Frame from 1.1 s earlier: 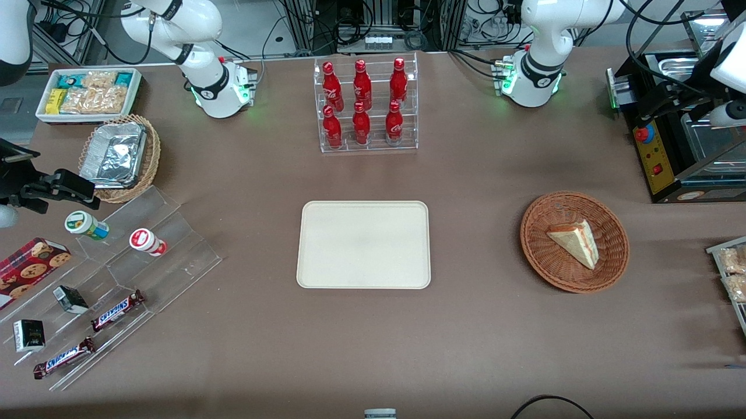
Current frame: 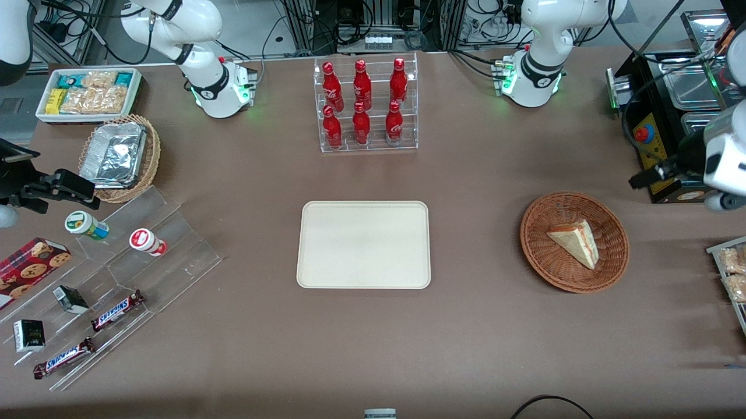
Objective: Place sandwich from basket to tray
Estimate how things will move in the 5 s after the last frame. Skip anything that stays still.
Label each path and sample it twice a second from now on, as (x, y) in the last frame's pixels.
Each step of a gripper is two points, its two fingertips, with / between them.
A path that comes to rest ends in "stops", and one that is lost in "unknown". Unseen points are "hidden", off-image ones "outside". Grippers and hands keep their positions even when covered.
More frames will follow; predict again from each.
triangular sandwich: (576, 242) (576, 242) (576, 242) (576, 242) (576, 242) (576, 242) (572, 234) (567, 224) (558, 216) (501, 226) (444, 235)
gripper: (633, 183)/(671, 166) (610, 230)/(635, 204) (590, 237)/(610, 211) (579, 240)/(597, 216) (573, 244)/(591, 221) (573, 241)/(584, 226) (579, 233)/(584, 226) (589, 213)/(596, 206) (558, 204)/(564, 200) (493, 201)/(499, 198) (423, 210)/(429, 208)

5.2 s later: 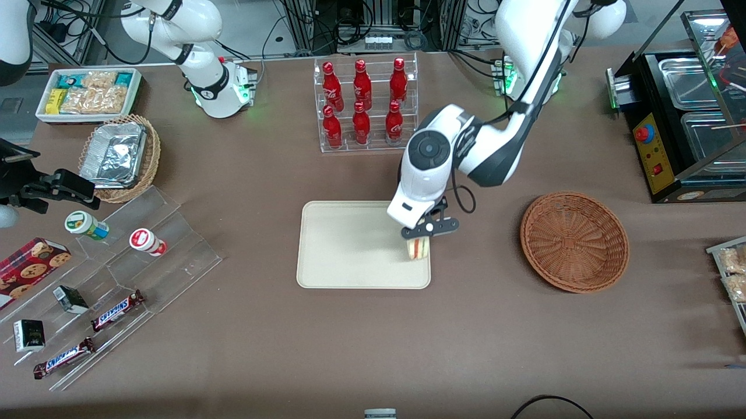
triangular sandwich: (416, 240) (405, 241) (398, 242) stops
gripper: (414, 220)/(420, 219) (402, 231)/(407, 230) (396, 232)/(403, 231) (383, 235)/(410, 232) (394, 225)/(428, 214) (443, 216)/(479, 196) (501, 195)/(536, 169) (576, 172)/(616, 148) (649, 141)/(690, 125) (638, 137)/(683, 125) (631, 121)/(678, 110)

